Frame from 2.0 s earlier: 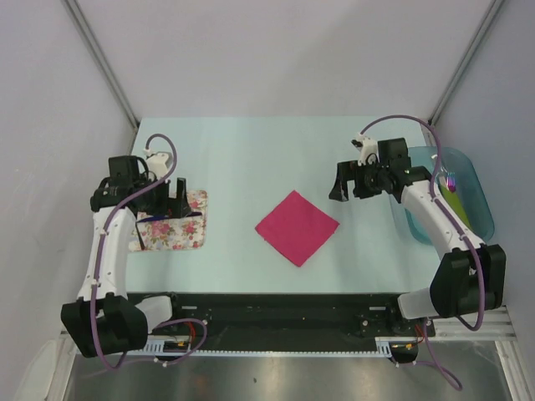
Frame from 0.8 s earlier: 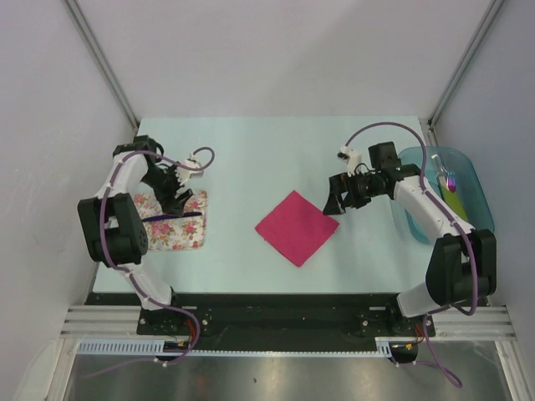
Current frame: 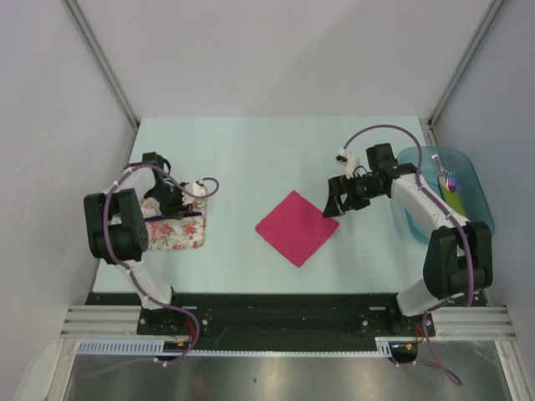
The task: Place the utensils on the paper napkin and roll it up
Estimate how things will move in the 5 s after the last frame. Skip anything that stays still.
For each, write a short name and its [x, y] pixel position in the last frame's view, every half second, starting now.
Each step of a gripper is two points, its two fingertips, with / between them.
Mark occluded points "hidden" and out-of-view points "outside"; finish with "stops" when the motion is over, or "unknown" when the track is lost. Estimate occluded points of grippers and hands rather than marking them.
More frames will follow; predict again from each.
blue knife: [170, 216] [170, 217] [173, 212] [185, 187] [205, 187] [210, 190] [213, 192] [215, 193] [215, 193] [217, 192] [281, 156]
robot's left gripper: [181, 208]/[181, 219] [183, 217]/[183, 218] [185, 216]/[185, 216] [195, 191]/[195, 191] [218, 195]/[218, 195] [223, 201]/[223, 201] [226, 205]/[226, 205] [228, 204]/[228, 204] [228, 205]/[228, 205] [228, 202]/[228, 207] [199, 168]/[210, 194]
robot's right gripper: [324, 215]/[342, 209] [325, 214]/[342, 208] [329, 205]/[346, 203] [315, 181]/[324, 184] [277, 180]/[276, 184] [244, 196]/[239, 201] [233, 204]/[229, 209] [228, 213]/[226, 215] [228, 211]/[226, 214] [228, 210]/[227, 212] [277, 174]/[280, 175]

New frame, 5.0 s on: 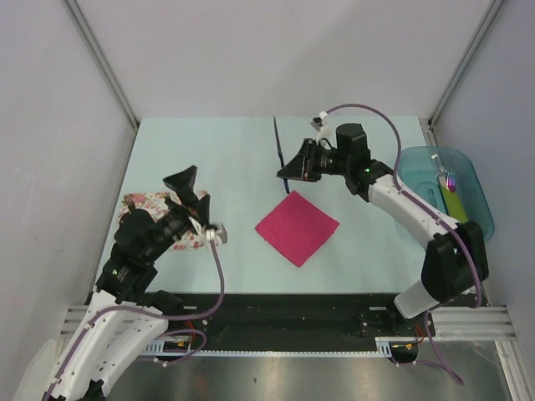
blue knife: [281, 155] [306, 188] [299, 200] [296, 207] [295, 210] stops
robot's left gripper: [199, 168]/[210, 194] [173, 175]/[204, 188] [183, 191]/[212, 197] [186, 192]/[213, 196] [187, 191]/[214, 195] [187, 192]/[214, 195] [187, 194]/[214, 197] [171, 205]/[197, 201] [138, 219]/[153, 212] [133, 221]/[141, 218] [127, 221]/[132, 220]
robot's right gripper: [277, 174]/[280, 175] [305, 205]/[310, 205] [300, 221]/[304, 221] [293, 222]/[298, 222] [294, 227]/[299, 227] [293, 226]/[297, 226] [290, 226]/[298, 226] [284, 223]/[299, 224] [285, 186]/[309, 186] [295, 182]/[315, 184] [293, 184]/[312, 185]

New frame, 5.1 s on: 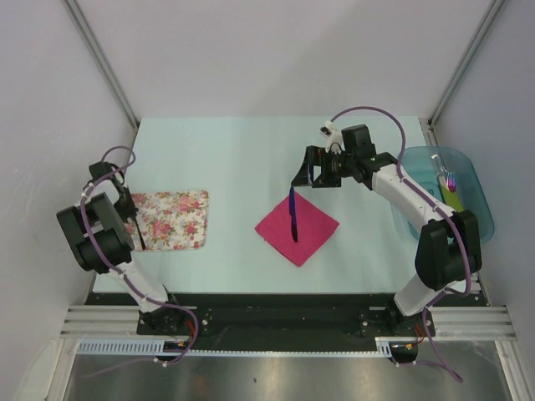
dark metal fork: [136, 225] [137, 223] [137, 223] [137, 223] [185, 190] [263, 187] [308, 204] [302, 210] stops
robot's left gripper: [128, 221]/[132, 220] [127, 217]/[132, 215] [128, 213]/[133, 211] [136, 219]/[136, 219] [171, 184]/[171, 184] [265, 180]/[265, 180] [309, 199]/[309, 199] [302, 206]/[302, 206] [300, 208]/[300, 208] stops
robot's right gripper: [293, 184]/[312, 185] [292, 183]/[310, 185] [291, 184]/[309, 186] [291, 185]/[309, 187] [298, 182]/[317, 185] [318, 189]/[340, 192] [335, 197]/[336, 197] [331, 201]/[331, 201] stops

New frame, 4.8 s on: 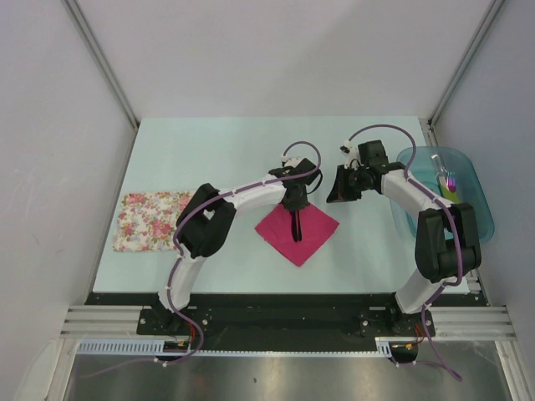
robot's left gripper: [298, 208]/[298, 208] [294, 207]/[302, 206] [283, 191]/[297, 201] [298, 259]/[297, 276] [303, 261]/[302, 271] [304, 252]/[304, 252] [306, 229]/[306, 229] [303, 225]/[303, 225] [301, 221]/[301, 221] [300, 221]/[300, 221] [284, 201]/[289, 208]
robot's right gripper: [328, 200]/[328, 200] [328, 201]/[328, 201] [322, 204]/[323, 204] [320, 209]/[320, 209] [321, 209]/[321, 209] [321, 210]/[321, 210] [320, 212]/[321, 212] [317, 228]/[317, 228] [310, 237]/[310, 237] [308, 242]/[308, 242] [307, 241]/[307, 241]

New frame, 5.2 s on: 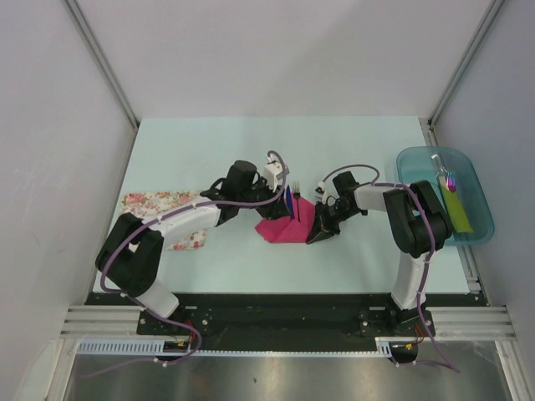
robot's left gripper: [285, 209]/[290, 214] [295, 238]/[298, 240] [289, 238]/[291, 238] [289, 238]/[290, 238] [289, 238]/[291, 238] [295, 228]/[298, 228] [304, 227]/[306, 227] [303, 224]/[305, 223] stops
robot's right gripper: [307, 241]/[307, 241] [308, 241]/[308, 241] [309, 240]/[309, 240] [310, 240]/[310, 240] [305, 234]/[305, 234] [307, 235]/[307, 235] [307, 235]/[307, 235] [307, 235]/[307, 235] [307, 235]/[307, 235] [316, 214]/[329, 220] [326, 224]/[336, 230]

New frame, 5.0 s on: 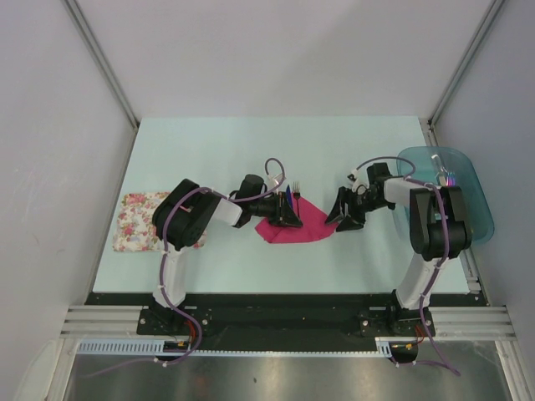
pink paper napkin: [297, 221] [293, 221] [290, 221] [288, 221] [286, 221] stops
robot's left gripper: [301, 225]/[302, 224] [301, 224]/[303, 224] [301, 224]/[302, 223] [298, 221]/[301, 220] [288, 231]/[291, 230] [280, 227]/[285, 226] [281, 232]/[286, 231] [286, 231]/[286, 231] [287, 230]/[287, 230] [287, 230]/[287, 230] [268, 217]/[274, 215]
robot's right gripper: [326, 224]/[336, 230] [320, 228]/[322, 229] [310, 228]/[310, 228] [305, 227]/[305, 227] [301, 227]/[301, 227] [299, 227]/[299, 227] [297, 227]/[297, 227] [295, 228]/[295, 228] [290, 230]/[290, 230] [287, 231]/[287, 231] [282, 231]/[286, 233]

